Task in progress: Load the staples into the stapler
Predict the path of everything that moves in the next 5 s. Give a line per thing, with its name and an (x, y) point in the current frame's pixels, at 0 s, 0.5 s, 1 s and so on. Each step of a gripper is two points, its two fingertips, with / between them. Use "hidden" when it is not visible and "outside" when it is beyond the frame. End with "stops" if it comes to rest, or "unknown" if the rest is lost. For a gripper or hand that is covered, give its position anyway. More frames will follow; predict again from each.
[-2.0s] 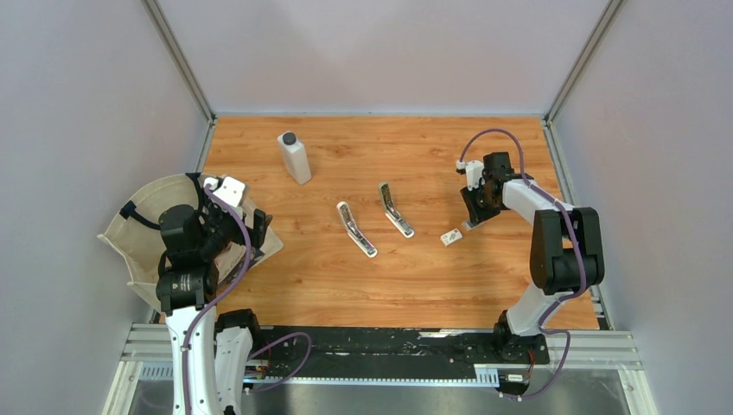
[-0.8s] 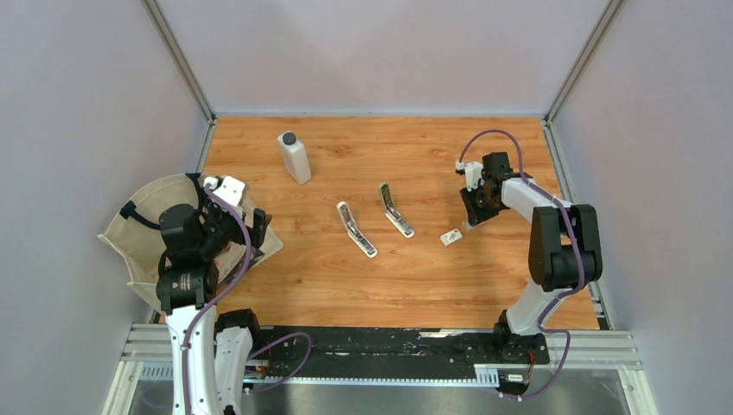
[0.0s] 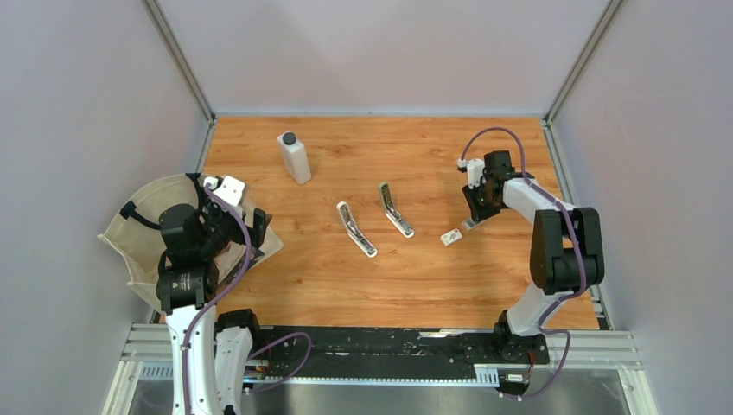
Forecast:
robot's right gripper: (474, 219)/(478, 217) (472, 220)/(477, 218) (466, 221)/(471, 218) (467, 221)/(471, 219) (467, 223)/(472, 220) (468, 225)/(473, 223) (468, 225)/(472, 223) (468, 223)/(471, 222) (466, 220)/(468, 219) (432, 205)/(434, 204) (429, 218)/(436, 214)

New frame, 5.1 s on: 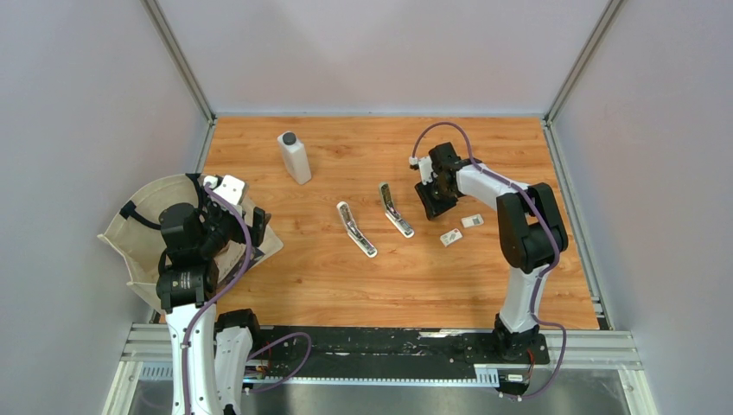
robot's right gripper: (429, 218)/(436, 214) (428, 215)/(434, 211) (428, 215)/(432, 211) (427, 215)/(431, 212) (427, 215)/(432, 212) (427, 215)/(432, 211) (429, 216)/(432, 213) (431, 217)/(433, 215) (427, 202)/(430, 201) (377, 215)/(380, 214) (361, 233)/(363, 231)

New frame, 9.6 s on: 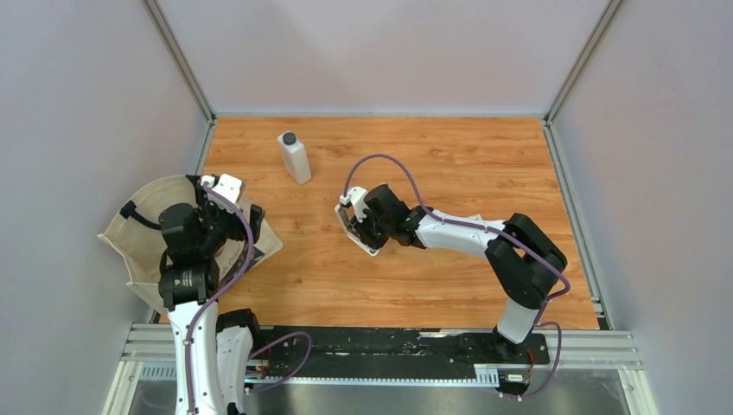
robot's left gripper: (230, 198)/(263, 211) (230, 198)/(263, 211) (230, 198)/(263, 211) (230, 198)/(263, 211) (234, 198)/(266, 211) (275, 184)/(299, 204) (331, 162)/(351, 182) (356, 151)/(375, 166) (363, 159)/(380, 171) (367, 161)/(384, 172) (371, 164)/(387, 174)
robot's right gripper: (363, 240)/(365, 238) (364, 240)/(365, 238) (364, 240)/(366, 238) (363, 242)/(367, 236) (373, 231)/(382, 218) (410, 219)/(421, 208) (411, 228)/(421, 218) (406, 234)/(416, 226) stops

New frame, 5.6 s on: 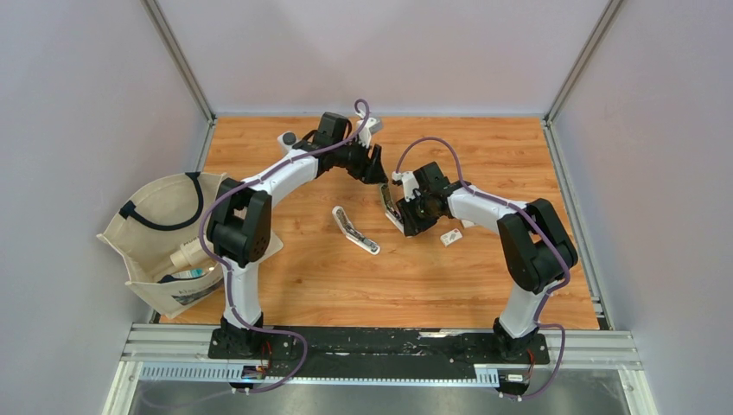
robot's left gripper: (379, 174)/(389, 181) (384, 185)/(388, 187) (390, 186)/(392, 188) (395, 193)/(397, 196) (394, 203)/(400, 210) (399, 218)/(405, 225) (394, 219)/(399, 226) (387, 213)/(392, 221) (372, 209)/(378, 219) (331, 200)/(340, 210) (327, 204)/(336, 213)

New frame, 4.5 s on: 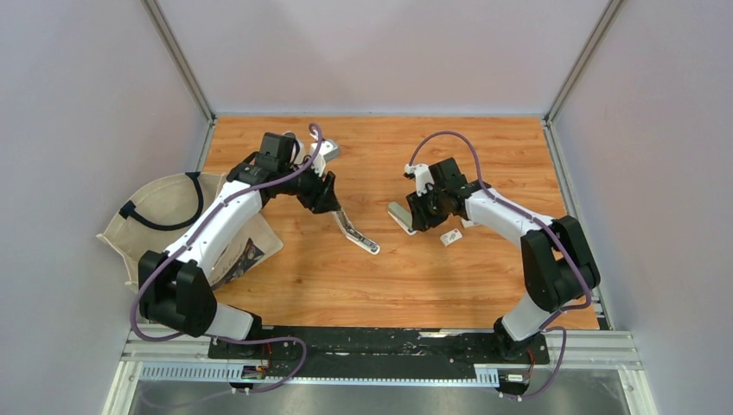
robot's left gripper: (333, 198)/(342, 208) (327, 203)/(336, 213) (330, 205)/(338, 213) (332, 205)/(341, 212) (334, 207)/(342, 214) (334, 208)/(342, 215) (335, 209)/(343, 216) (336, 209)/(344, 215) (346, 208)/(351, 214) (350, 214)/(354, 221) (338, 213)/(342, 220)
robot's right gripper: (414, 227)/(422, 222) (409, 222)/(417, 216) (379, 235)/(386, 227) (371, 244)/(378, 235) (370, 250)/(376, 242) stops

